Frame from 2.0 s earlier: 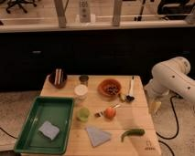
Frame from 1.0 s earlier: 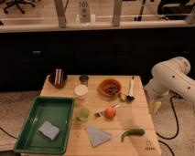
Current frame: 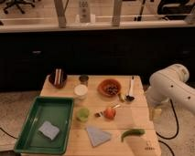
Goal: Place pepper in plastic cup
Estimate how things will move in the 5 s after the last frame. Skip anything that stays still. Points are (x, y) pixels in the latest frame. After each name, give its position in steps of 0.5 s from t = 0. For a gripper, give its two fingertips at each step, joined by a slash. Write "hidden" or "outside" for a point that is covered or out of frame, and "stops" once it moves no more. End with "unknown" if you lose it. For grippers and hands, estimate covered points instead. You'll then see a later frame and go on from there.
robot's right gripper: (156, 119)/(148, 96) (155, 125)/(146, 101) (153, 131)/(144, 106) (151, 136)/(141, 112) (150, 141)/(139, 117) (148, 144)/(137, 120) (147, 145)/(135, 122) (146, 146)/(134, 123) (146, 146)/(134, 123) stops

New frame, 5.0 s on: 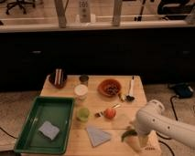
green chili pepper: (133, 133) (133, 133) (133, 133) (133, 133) (133, 133) (133, 133) (133, 133) (134, 136) (135, 132) (134, 130) (132, 127)
robot's right gripper: (145, 146)/(133, 123) (144, 146)/(133, 123) (144, 146)/(133, 123) (144, 145)/(133, 123) (143, 145)/(133, 123) (143, 144)/(134, 123) (141, 140)/(136, 128) (141, 134)/(140, 132) (141, 131)/(140, 129) (139, 127)/(138, 125) (137, 125)/(136, 123)

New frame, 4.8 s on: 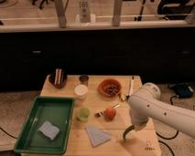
green chili pepper: (133, 128) (130, 126) (127, 124) (123, 122) (118, 120) (113, 119) (109, 117) (105, 115) (103, 113) (100, 111) (98, 109)
robot's right gripper: (138, 126)/(137, 124) (135, 123)/(134, 121) (132, 121)/(130, 119) (128, 119)/(126, 117) (124, 118)/(122, 116) (117, 116)/(116, 115) (111, 115)/(110, 113) (108, 113)/(107, 111) (106, 111)/(104, 110) (103, 108)/(101, 107) (100, 107)/(99, 105)

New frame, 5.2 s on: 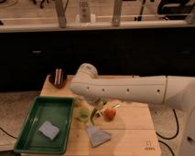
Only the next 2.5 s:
green chili pepper: (97, 109) (95, 107) (93, 106) (92, 105) (91, 105) (90, 104)
robot's right gripper: (100, 106)/(99, 105) (98, 105)/(96, 104) (96, 104)/(94, 103) (94, 104)/(93, 103) (93, 103)/(91, 102) (92, 103)/(91, 102)

